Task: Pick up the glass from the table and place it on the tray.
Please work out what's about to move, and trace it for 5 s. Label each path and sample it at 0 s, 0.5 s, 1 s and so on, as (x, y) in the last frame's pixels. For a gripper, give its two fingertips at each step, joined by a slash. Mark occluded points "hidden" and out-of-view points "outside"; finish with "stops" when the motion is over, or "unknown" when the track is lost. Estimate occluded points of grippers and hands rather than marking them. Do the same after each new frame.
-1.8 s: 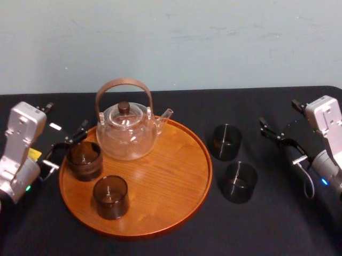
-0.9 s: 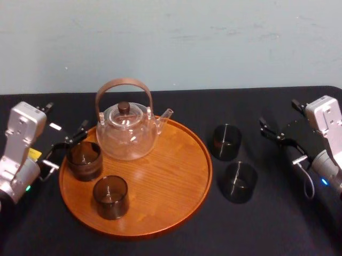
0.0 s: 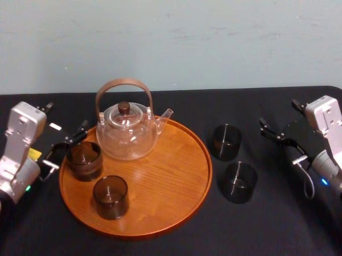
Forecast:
robot's right gripper: (263, 117)/(293, 102) (263, 118)/(294, 102) (269, 131)/(298, 115) (274, 153)/(302, 136) (268, 178)/(293, 159) (253, 196)/(275, 174) (244, 198)/(266, 177) (238, 195)/(260, 174) (235, 192)/(257, 171) (230, 186)/(251, 166) (228, 183)/(249, 163)

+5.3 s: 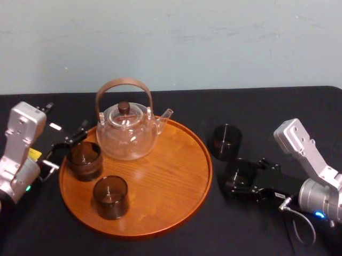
smoky glass cup: (239, 179) (240, 178) (242, 173) (234, 161) (216, 160) (196, 168) (176, 176) (167, 184) (167, 189) stops
robot's right gripper: (228, 182)/(249, 162) (229, 181)/(248, 163) (230, 178)/(250, 161) (225, 164)/(244, 145) (198, 162)/(216, 140) (171, 172)/(188, 148) (159, 183)/(175, 158) (155, 193)/(170, 167) (157, 196)/(171, 172) (157, 198)/(172, 173) (157, 199)/(173, 172)

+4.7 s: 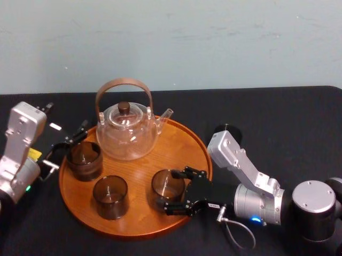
robot's right gripper: (157, 198)/(172, 173) (157, 199)/(173, 172) (157, 199)/(173, 172) (179, 205)/(195, 177) (213, 197)/(230, 170) (242, 161)/(266, 145) (241, 154)/(265, 140) (231, 149)/(255, 135) (223, 147)/(247, 132) (219, 144)/(242, 129) (213, 142)/(236, 127)

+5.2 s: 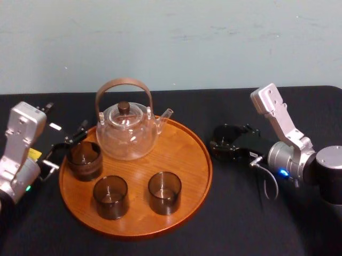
smoky glass cup: (226, 142) (226, 142) (225, 142) (226, 141) (224, 133) (202, 129) (185, 137) (178, 144) (180, 149) (180, 151) (180, 152)
robot's right gripper: (212, 142)/(235, 127) (212, 143)/(235, 128) (213, 142)/(234, 129) (214, 142)/(235, 129) (213, 132)/(234, 118) (189, 130)/(208, 113) (171, 141)/(188, 121) (167, 147)/(184, 128) (168, 152)/(185, 133) (169, 154)/(185, 135) (169, 155)/(187, 134)

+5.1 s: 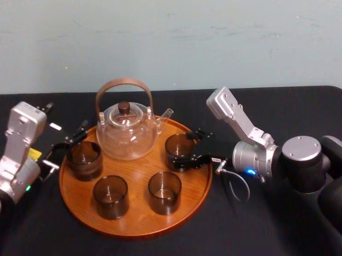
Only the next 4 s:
robot's right gripper: (169, 155)/(187, 134) (171, 155)/(189, 135) (189, 159)/(207, 138) (214, 158)/(234, 138) (239, 130)/(264, 114) (247, 122)/(276, 112) (248, 126)/(277, 116) stops

